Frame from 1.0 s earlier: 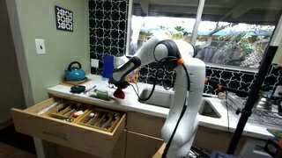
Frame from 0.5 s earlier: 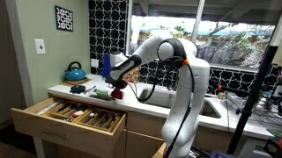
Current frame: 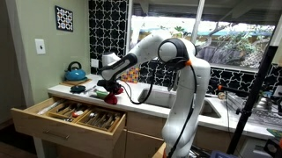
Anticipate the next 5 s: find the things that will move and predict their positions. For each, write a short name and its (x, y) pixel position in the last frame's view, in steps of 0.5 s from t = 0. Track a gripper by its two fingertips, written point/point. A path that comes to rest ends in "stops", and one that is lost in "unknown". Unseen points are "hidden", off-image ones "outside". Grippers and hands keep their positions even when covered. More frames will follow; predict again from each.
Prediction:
red kitchen utensil: (113, 96) (106, 107) (105, 116) (105, 120) (106, 122) (104, 122) stops
gripper: (114, 96)/(113, 96) (107, 107)/(105, 106) (105, 116)/(104, 116) (106, 120)/(104, 120) (106, 121)/(105, 121) (103, 122)/(101, 122) (103, 121)/(97, 120) (104, 113)/(93, 113) (98, 107)/(85, 109) (93, 114)/(80, 119) (96, 121)/(86, 129)

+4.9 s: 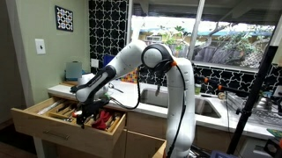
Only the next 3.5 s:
red kitchen utensil: (102, 121) (104, 119) (106, 116) hidden hidden hidden hidden hidden
wooden cutlery drawer: (73, 124) (76, 121) (80, 119) (84, 115) (88, 111) (88, 111) stops
gripper: (94, 120)/(83, 128) (97, 120)/(88, 129) (102, 113)/(94, 123) (107, 109)/(101, 118) (109, 106)/(100, 114) (109, 102)/(98, 107) (108, 99)/(97, 101) (108, 96)/(96, 96)

